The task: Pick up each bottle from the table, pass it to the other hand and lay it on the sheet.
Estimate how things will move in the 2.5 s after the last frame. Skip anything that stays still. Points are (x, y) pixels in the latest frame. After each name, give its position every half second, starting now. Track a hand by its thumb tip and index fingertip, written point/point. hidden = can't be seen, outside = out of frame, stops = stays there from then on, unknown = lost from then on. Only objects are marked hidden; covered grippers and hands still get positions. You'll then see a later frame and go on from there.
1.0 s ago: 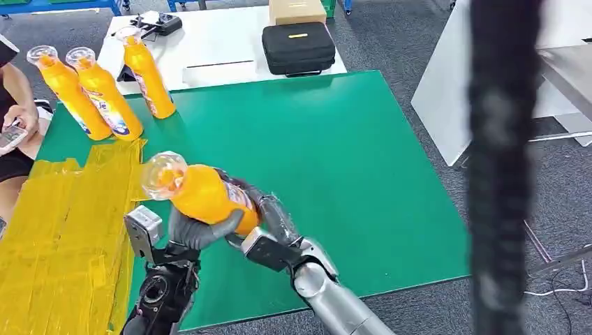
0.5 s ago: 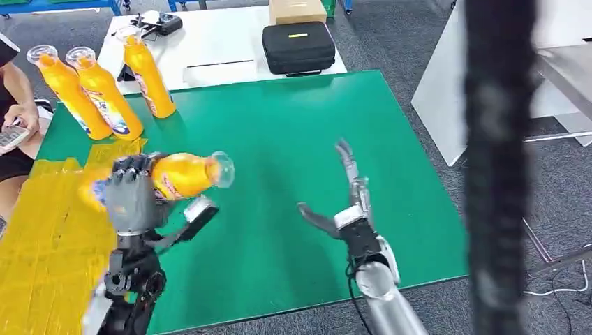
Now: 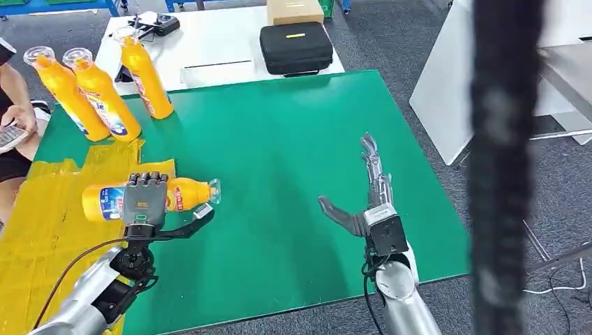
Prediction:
orange juice bottle: (146, 198) (140, 205) (129, 213) (111, 215) (113, 212) (116, 211)
left robot hand: (163, 207)/(164, 176) (158, 216)/(158, 182) (150, 222)/(145, 185) (138, 219)/(118, 179) (152, 208)/(123, 172) (175, 194)/(136, 160)
right robot hand: (320, 198)/(366, 134) (317, 201)/(362, 136) (315, 203)/(358, 138) (313, 202)/(356, 140) stops

